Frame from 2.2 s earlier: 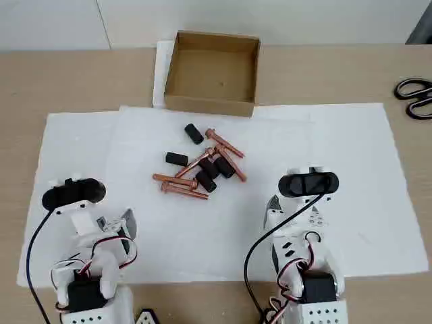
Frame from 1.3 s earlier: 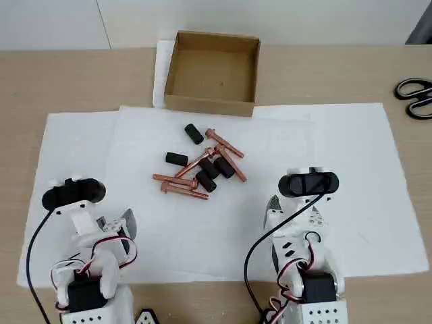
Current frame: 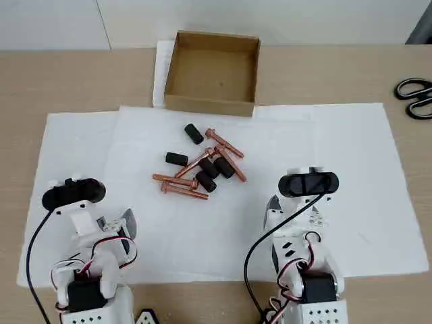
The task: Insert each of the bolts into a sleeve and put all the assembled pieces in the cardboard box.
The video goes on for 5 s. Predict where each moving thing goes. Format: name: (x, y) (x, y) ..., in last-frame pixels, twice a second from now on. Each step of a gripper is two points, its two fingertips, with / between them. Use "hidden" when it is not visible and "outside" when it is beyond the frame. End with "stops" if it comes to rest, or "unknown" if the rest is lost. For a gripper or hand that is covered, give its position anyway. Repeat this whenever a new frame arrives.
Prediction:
left gripper: (103, 217)/(130, 209) (103, 217)/(130, 209) (103, 217)/(130, 209) (103, 217)/(130, 209) (104, 212)/(131, 204) (95, 194)/(124, 188) (82, 171)/(115, 165) (88, 169)/(118, 163) (94, 167)/(121, 161) (94, 161)/(121, 155) (95, 164)/(122, 158)
right gripper: (275, 195)/(300, 192) (275, 195)/(300, 192) (275, 195)/(300, 192) (275, 195)/(300, 192) (290, 188)/(315, 187) (314, 176)/(344, 178) (338, 162)/(376, 168) (313, 153)/(349, 157) (280, 154)/(309, 152) (252, 163)/(276, 155) (234, 155)/(257, 147)

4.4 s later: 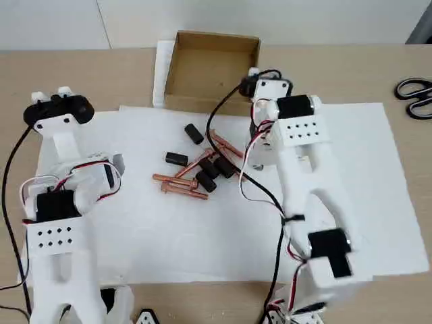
left gripper: (93, 161)/(121, 155) (95, 164)/(122, 158) (97, 166)/(123, 161) (98, 168)/(124, 163) (98, 168)/(124, 163) (98, 169)/(125, 163) (102, 177)/(128, 172) stops
right gripper: (256, 165)/(279, 157) (237, 156)/(261, 148) (219, 148)/(242, 140) (206, 142)/(228, 133) (201, 138)/(222, 128) (188, 138)/(207, 126) (186, 140)/(204, 128) (188, 138)/(200, 130) (195, 142)/(207, 135) (240, 132)/(253, 127) (256, 153)/(269, 149)

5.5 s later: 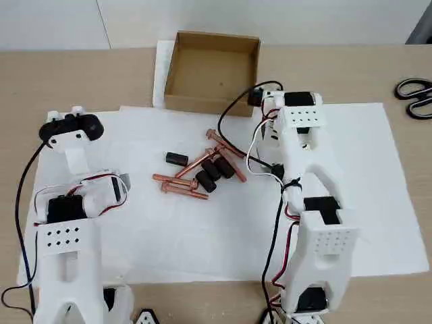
black sleeve: (278, 173) (278, 179) (278, 183) (280, 184) (289, 181) (311, 165) (315, 166) stops
left gripper: (103, 179)/(128, 174) (103, 180)/(129, 175) (103, 181)/(129, 176) (104, 182)/(129, 177) (108, 178)/(133, 174) (119, 146)/(146, 145) (185, 126)/(211, 130) (216, 135)/(242, 136) (212, 142)/(234, 135) (213, 142)/(227, 136) (216, 136)/(225, 134)
right gripper: (272, 174)/(285, 171) (272, 179)/(285, 176) (272, 183)/(285, 180) (274, 183)/(287, 180) (282, 180)/(295, 178) (304, 163)/(317, 163) (308, 163)/(322, 164) stops

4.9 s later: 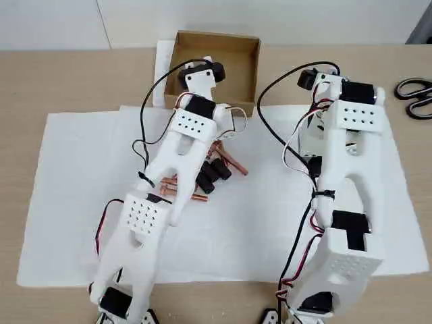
black sleeve: (315, 166) (314, 168) (308, 166) (304, 157) hidden hidden (300, 144) (283, 146) (267, 158) (249, 176) (242, 179)
copper bolt: (217, 140) (233, 134) (225, 114) (209, 111) (198, 116) (196, 117) (196, 117) (196, 117) (197, 117) (198, 115) (199, 109)
copper bolt: (230, 159) (233, 167) stops
left gripper: (213, 138)/(222, 136) (227, 129)/(237, 127) (220, 106)/(229, 106) (204, 100)/(214, 100) (193, 102)/(204, 101) (192, 103)/(202, 102) (192, 103)/(202, 102) (192, 103)/(202, 102) (192, 102)/(203, 101) (194, 98)/(204, 97) (194, 91)/(206, 89)
right gripper: (308, 163)/(322, 164) (307, 164)/(321, 166) (302, 163)/(315, 164) (298, 153)/(312, 153) (303, 135)/(319, 135) (300, 135)/(317, 135) (295, 140)/(311, 138) (276, 145)/(292, 141) (260, 156)/(274, 151) (242, 171)/(257, 167) (234, 176)/(249, 171)

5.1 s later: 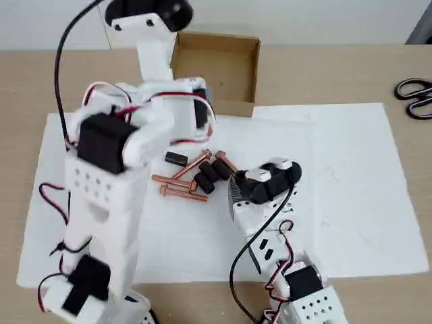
black sleeve: (241, 180) (241, 180) (239, 181) (230, 187) stops
copper bolt: (199, 108) (189, 113) (198, 124) (220, 143) (225, 149) (226, 154) (228, 158) (227, 162) (227, 167) (227, 171) (228, 175)
left gripper: (194, 90)/(206, 87) (179, 97)/(192, 96) (188, 108)/(201, 108) (213, 128)/(225, 129) (220, 136)/(231, 138) (221, 140)/(233, 143) (223, 145)/(234, 148) (223, 150)/(234, 153) (221, 156)/(233, 159) (221, 161)/(233, 164) (223, 166)/(234, 169)
right gripper: (233, 177)/(247, 171) (233, 177)/(247, 171) (231, 179)/(245, 173) (222, 187)/(236, 180) stops

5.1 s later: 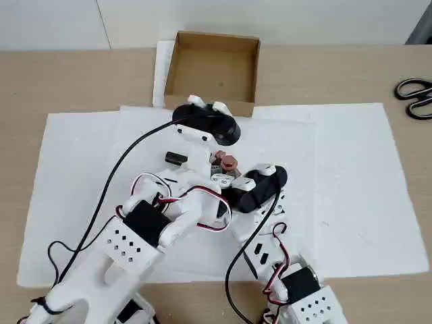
copper bolt: (229, 176) (229, 177) (232, 181) (232, 183) (230, 188) (229, 188) hidden hidden hidden hidden hidden
left gripper: (223, 167)/(234, 170) (224, 168)/(235, 171) (226, 173)/(237, 176) (225, 174)/(238, 179) (217, 178)/(235, 186) (194, 176)/(216, 184) (147, 176)/(172, 179) (101, 177)/(128, 173) (73, 178)/(102, 172) (74, 180)/(103, 177) (75, 183)/(104, 183)
right gripper: (224, 189)/(237, 182) (224, 189)/(237, 181) (225, 188)/(238, 181) (225, 188)/(238, 181) (224, 188)/(237, 181) (227, 185)/(240, 178) (246, 168)/(260, 162) (266, 151)/(281, 146) (268, 129)/(283, 125) (244, 100)/(257, 96) (220, 71)/(232, 68)

